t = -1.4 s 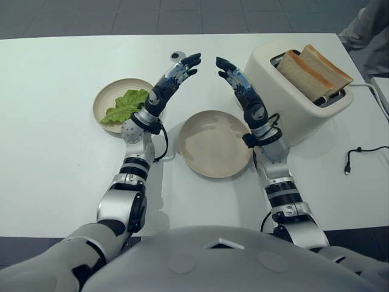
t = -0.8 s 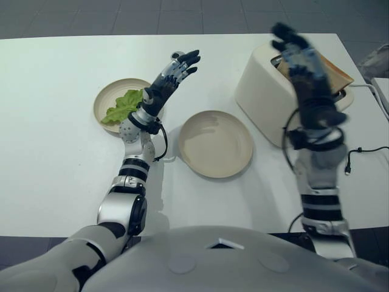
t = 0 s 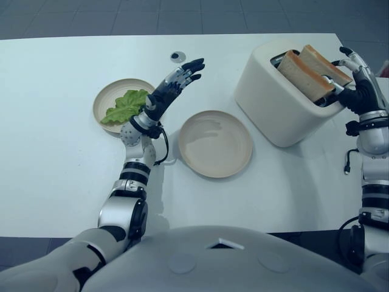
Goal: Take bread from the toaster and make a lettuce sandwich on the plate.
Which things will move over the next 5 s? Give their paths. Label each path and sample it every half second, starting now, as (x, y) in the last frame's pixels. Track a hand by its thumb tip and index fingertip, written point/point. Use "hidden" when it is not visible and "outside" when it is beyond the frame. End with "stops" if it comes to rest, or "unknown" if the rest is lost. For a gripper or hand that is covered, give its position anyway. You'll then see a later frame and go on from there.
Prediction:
slice of bread: (318, 78) (337, 51) (296, 74) (213, 136) (206, 143) (212, 149) (219, 153) stops
slice of bread: (300, 83) (300, 83) (300, 83) (301, 83) (304, 83) (305, 83) (305, 82) (306, 78) (338, 35) (240, 125) (214, 143)
green lettuce leaf: (127, 107) (128, 107) (130, 105) (138, 99) (154, 94) (187, 122) (210, 146) stops
round beige plate: (215, 144) (215, 144) (215, 144) (213, 145) (209, 147) (211, 150) (215, 153) stops
left robot hand: (149, 97)/(203, 60) (144, 86)/(163, 40) (136, 91)/(131, 53) (132, 105)/(127, 87) (145, 97)/(145, 78) (177, 122)/(178, 104) (199, 143)/(208, 119) (197, 135)/(218, 99) (181, 118)/(203, 78) (95, 107)/(169, 61) (147, 155)/(206, 132)
right robot hand: (323, 77)/(333, 63) (361, 64)/(367, 47) (319, 84)/(322, 68) (231, 122)/(227, 98) (252, 112)/(234, 63) (294, 109)/(279, 34) (315, 99)/(314, 37) (307, 83)/(318, 64) (363, 42)/(369, 35) (250, 119)/(248, 104) (218, 132)/(217, 119)

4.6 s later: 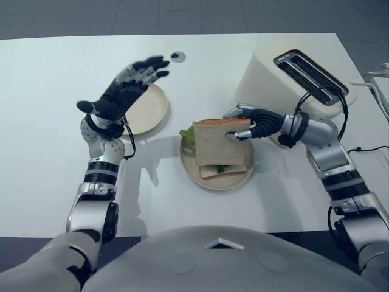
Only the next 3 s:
slice of bread: (221, 155) (218, 153) (220, 144) (208, 131) (192, 121) (188, 106) (190, 88)
slice of bread: (221, 142) (213, 144) (213, 136) (202, 125) (188, 117) (185, 103) (187, 84)
green lettuce leaf: (212, 148) (210, 147) (210, 140) (197, 129) (183, 119) (181, 105) (183, 87)
round beige plate: (217, 154) (216, 153) (220, 144) (209, 132) (194, 120) (190, 105) (192, 88)
round beige plate: (134, 107) (134, 107) (134, 107) (133, 107) (129, 106) (124, 103) (122, 102)
left robot hand: (78, 105)/(162, 58) (165, 167)/(218, 150) (186, 175)/(226, 148) (179, 169)/(205, 146) (171, 168)/(185, 156) (170, 149)/(190, 127) (137, 106)/(177, 53)
right robot hand: (227, 134)/(224, 117) (216, 131)/(216, 119) (222, 105)/(211, 84) (244, 120)/(223, 92) (232, 164)/(221, 149) (234, 144)/(216, 118) (295, 117)/(250, 56)

